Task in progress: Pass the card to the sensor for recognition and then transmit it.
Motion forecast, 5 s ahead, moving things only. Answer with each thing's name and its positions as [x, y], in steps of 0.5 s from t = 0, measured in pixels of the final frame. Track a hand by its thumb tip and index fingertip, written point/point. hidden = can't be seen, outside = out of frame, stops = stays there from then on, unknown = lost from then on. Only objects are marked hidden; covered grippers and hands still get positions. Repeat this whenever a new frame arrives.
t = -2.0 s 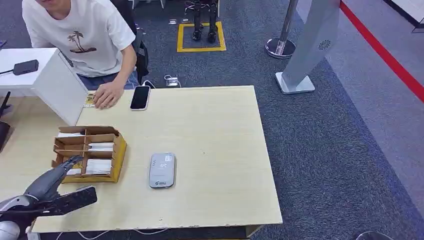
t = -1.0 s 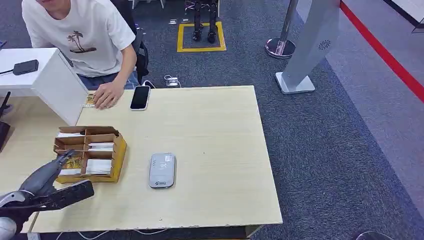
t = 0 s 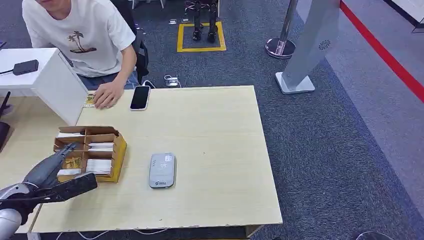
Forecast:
robot hand: [68, 182]/[79, 144] [70, 179]/[81, 142] [80, 178]/[94, 141] [91, 177]/[106, 139] [79, 190]/[94, 150] [64, 200]/[79, 156] [57, 205]/[72, 162] [57, 205]/[70, 164] [61, 197]/[73, 159] [64, 188]/[74, 151] [65, 185]/[75, 149]

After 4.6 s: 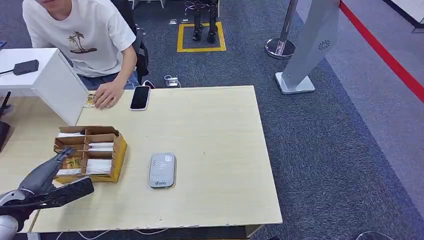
robot hand: [65, 186]/[74, 150] [66, 185]/[75, 148] [67, 183]/[76, 147] [71, 182]/[81, 147] [73, 182]/[85, 150] [75, 181]/[86, 160] [77, 180]/[85, 170] [77, 181]/[87, 170] [76, 183]/[87, 166] [76, 184]/[87, 163] [76, 181]/[88, 151]

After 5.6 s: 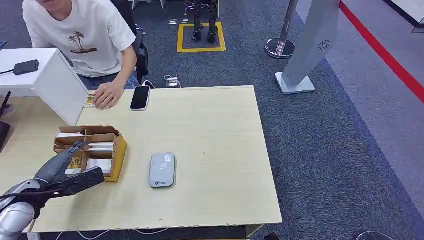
robot hand: [76, 176]/[88, 143] [65, 174]/[77, 140] [55, 171]/[67, 138] [50, 164]/[63, 133] [55, 156]/[70, 125] [65, 147]/[79, 116] [74, 139]/[89, 108] [65, 154]/[76, 116] [64, 193]/[67, 146] [68, 209]/[70, 161] [68, 197]/[69, 151]
human hand: [93, 97]/[95, 106] [93, 97]/[95, 106] [93, 97]/[95, 106] [93, 97]/[95, 106] [93, 97]/[95, 106] [93, 97]/[95, 106] [93, 97]/[95, 106] [96, 109]/[107, 117] [100, 122]/[117, 131] [103, 126]/[120, 135] [101, 125]/[112, 132]

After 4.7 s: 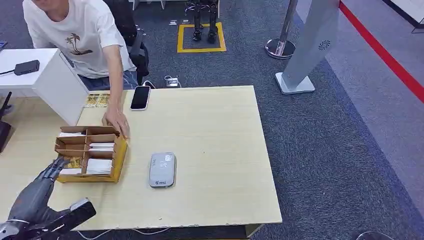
robot hand: [68, 209]/[70, 161] [68, 188]/[69, 144] [71, 184]/[73, 142] [74, 184]/[77, 144] [73, 186]/[79, 148] [73, 186]/[78, 149] [73, 186]/[79, 148] [77, 184]/[83, 148] [81, 189]/[88, 156] [84, 191]/[92, 158] [85, 189]/[92, 162]
human hand: [103, 125]/[121, 135] [99, 125]/[107, 129] stops

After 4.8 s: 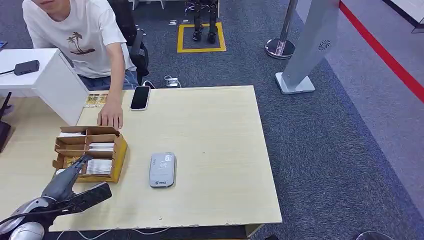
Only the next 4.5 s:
small card: [99, 172] [96, 176] [94, 177] [85, 169] [59, 150] [32, 135] [25, 126] [52, 104] [75, 105] [97, 106]
robot hand: [84, 191]/[93, 158] [85, 186]/[92, 168] [86, 183]/[91, 173] [77, 174]/[82, 165] [52, 155]/[55, 146] [26, 139]/[27, 131] [19, 132]/[21, 124] [40, 109]/[44, 100] [46, 108]/[46, 92] [51, 106]/[49, 84]
human hand: [98, 125]/[104, 129] [98, 126]/[104, 132] [99, 127]/[105, 134] [99, 127]/[105, 134] [90, 122]/[96, 130] [65, 116]/[70, 123] [38, 121]/[42, 127] [63, 98]/[67, 107] [81, 99]/[85, 106] [99, 101]/[103, 105]

